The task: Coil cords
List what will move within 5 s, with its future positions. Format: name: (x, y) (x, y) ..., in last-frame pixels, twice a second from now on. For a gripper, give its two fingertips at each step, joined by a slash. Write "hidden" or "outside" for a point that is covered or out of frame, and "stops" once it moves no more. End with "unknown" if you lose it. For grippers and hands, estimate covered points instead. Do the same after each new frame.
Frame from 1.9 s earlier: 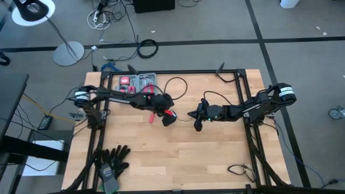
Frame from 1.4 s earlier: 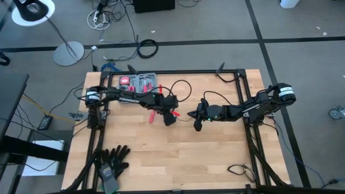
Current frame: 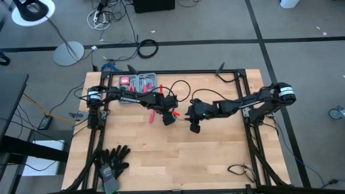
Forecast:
black power adapter with cord: (176, 116) (177, 116) (178, 116) (179, 116) (189, 116) (192, 112) (186, 112) (184, 113) (186, 113) (191, 117) (191, 117)
robot's right gripper: (185, 119)/(185, 115) (186, 124)/(187, 119) (183, 121)/(184, 119) (199, 122)/(199, 122) (227, 121)/(227, 121) (221, 115)/(221, 115) (192, 117)/(193, 116) (178, 114)/(179, 109) (181, 116)/(181, 115) (209, 124)/(209, 124) (209, 119)/(210, 119)

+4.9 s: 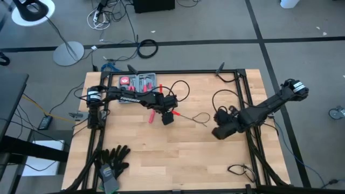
black power adapter with cord: (191, 117) (190, 117) (190, 117) (191, 119) (201, 120) (204, 117) (205, 118) (206, 119) (208, 119) stops
robot's right gripper: (218, 121)/(218, 121) (187, 118)/(188, 115) (180, 118)/(182, 114) (187, 123)/(187, 123) (223, 127)/(223, 127) (192, 118)/(192, 117) (177, 118)/(178, 114) (180, 115)/(180, 114) (198, 123)/(198, 123) (205, 114)/(205, 114) (180, 114)/(181, 111)

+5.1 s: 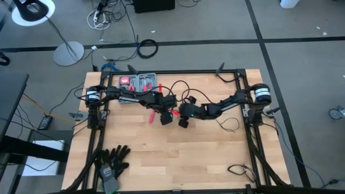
black power adapter with cord: (210, 119) (210, 119) (214, 121) (211, 117) (209, 117) (210, 119) (214, 121) (213, 120) (210, 122) (209, 122) (214, 126)
robot's right gripper: (178, 112)/(179, 109) (179, 114)/(180, 113) (208, 125)/(208, 125) (203, 108)/(204, 107) (183, 110)/(185, 105) (176, 112)/(176, 110) (201, 124)/(201, 124) (209, 115)/(209, 114) (184, 109)/(186, 103) (176, 111)/(176, 107) (194, 121)/(194, 120)

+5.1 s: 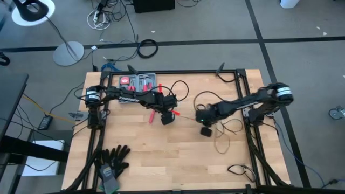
robot's right gripper: (203, 123)/(203, 123) (225, 123)/(226, 122) (195, 109)/(197, 105) (190, 103)/(192, 98) (177, 107)/(179, 102) (187, 114)/(187, 114) (225, 121)/(225, 121) (193, 112)/(194, 110) (178, 112)/(180, 106) (178, 116)/(178, 115) (208, 124)/(208, 124)

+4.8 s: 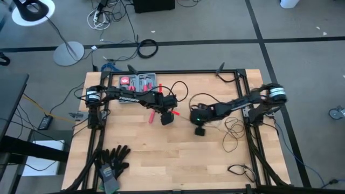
robot's right gripper: (193, 121)/(193, 121) (216, 114)/(216, 114) (184, 108)/(186, 105) (173, 111)/(175, 106) (185, 119)/(186, 119) (222, 124)/(222, 124) (203, 113)/(204, 111) (184, 107)/(187, 101) (171, 121)/(172, 116) (168, 122)/(169, 120) (192, 118)/(192, 118)

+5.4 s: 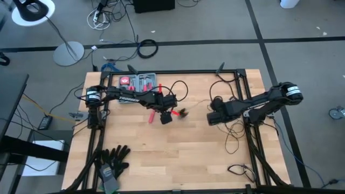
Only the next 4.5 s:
black power adapter with cord: (218, 124) (225, 123) (223, 123) (220, 122) (219, 122) (219, 122) (218, 122) (217, 123) stops
robot's left gripper: (165, 105)/(168, 113) (166, 105)/(169, 112) (166, 105)/(169, 112) (166, 105)/(169, 112) (167, 105)/(170, 112) (173, 102)/(176, 110) (183, 97)/(187, 105) (182, 98)/(186, 105) (179, 99)/(182, 106) (179, 104)/(182, 109)
robot's right gripper: (220, 108)/(220, 108) (207, 109)/(208, 109) (189, 115)/(189, 115) (197, 113)/(198, 112) (199, 100)/(200, 99) (198, 99)/(198, 99) (197, 101)/(197, 101) (189, 107)/(189, 107) (185, 109)/(185, 109) (185, 109)/(185, 109)

